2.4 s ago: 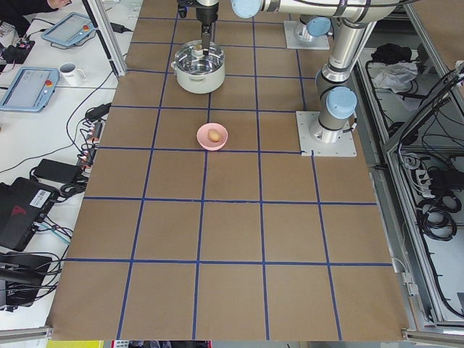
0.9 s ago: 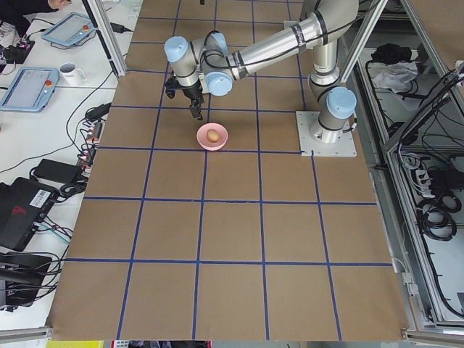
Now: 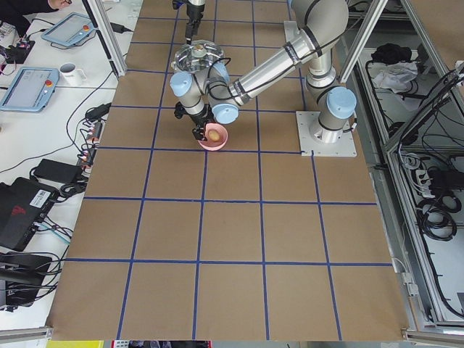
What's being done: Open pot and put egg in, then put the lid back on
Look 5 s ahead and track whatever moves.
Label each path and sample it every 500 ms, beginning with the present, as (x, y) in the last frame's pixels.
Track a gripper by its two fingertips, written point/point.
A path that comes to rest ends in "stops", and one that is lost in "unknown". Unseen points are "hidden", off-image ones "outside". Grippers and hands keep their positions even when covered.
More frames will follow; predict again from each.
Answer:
brown egg: (214, 136) (214, 136) (214, 136) (214, 136) (213, 136) (213, 136) (213, 137) (212, 137) (212, 134) (212, 130) (207, 100)
glass pot lid: (199, 57) (199, 57) (199, 57) (200, 46) (200, 35) (200, 24) (200, 9) (201, 0) (203, 0) (204, 0) hidden
robot's left gripper: (206, 139)/(213, 123) (211, 144)/(218, 127) (211, 145)/(216, 129) (211, 146)/(216, 130) (211, 147)/(216, 130) (212, 146)/(216, 132) (213, 144)/(216, 135) (213, 143)/(215, 134) (213, 142)/(215, 134) (212, 137)/(215, 129) (205, 105)/(208, 97)
robot's right gripper: (189, 43)/(195, 34) (193, 53)/(199, 44) (196, 55)/(201, 45) (198, 54)/(200, 49) (200, 47)/(202, 41) (198, 18)/(200, 13) outside outside stops

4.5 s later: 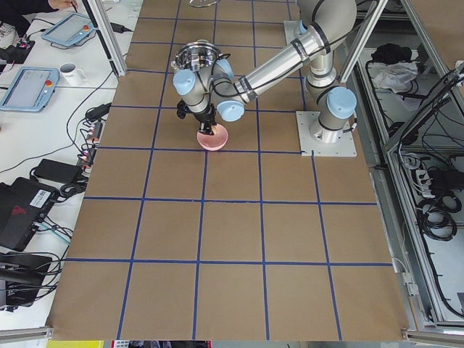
brown egg: (212, 130) (207, 98) (201, 66) (200, 53) (201, 60) (203, 66) (202, 67) (201, 68) (201, 69) hidden hidden
glass pot lid: (204, 0) hidden hidden hidden hidden hidden hidden hidden hidden hidden (193, 1)
robot's left gripper: (212, 136)/(215, 128) (204, 102)/(207, 94) (194, 62)/(198, 55) (198, 53)/(203, 47) (202, 66)/(207, 61) (202, 69)/(207, 65) (201, 70)/(207, 65) (200, 69)/(207, 65) (199, 59)/(211, 50) (209, 48)/(218, 35) (221, 47)/(225, 34)

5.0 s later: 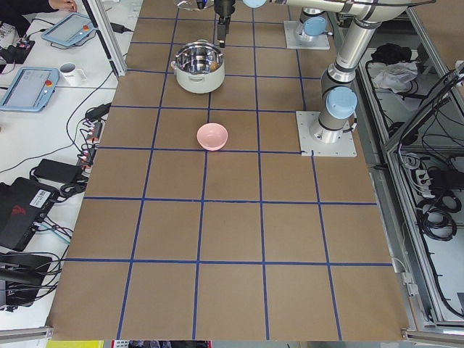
glass pot lid: (193, 1) (190, 13) (190, 24) (191, 34) (193, 43) (195, 48) (198, 53) (199, 57) stops
robot's left gripper: (222, 47)/(225, 34) (222, 53)/(224, 40) (221, 56)/(222, 41) stops
robot's right gripper: outside (191, 7)/(193, 3) (187, 19)/(190, 14) (189, 28)/(192, 23) (191, 40)/(194, 35) (194, 50)/(197, 45) stops

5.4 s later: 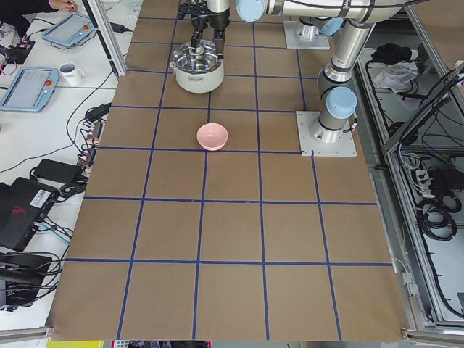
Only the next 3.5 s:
robot's right gripper: (194, 52)/(197, 47) (193, 51)/(196, 46) (193, 51)/(197, 45) (191, 49)/(197, 40) (195, 25)/(198, 16) outside outside outside

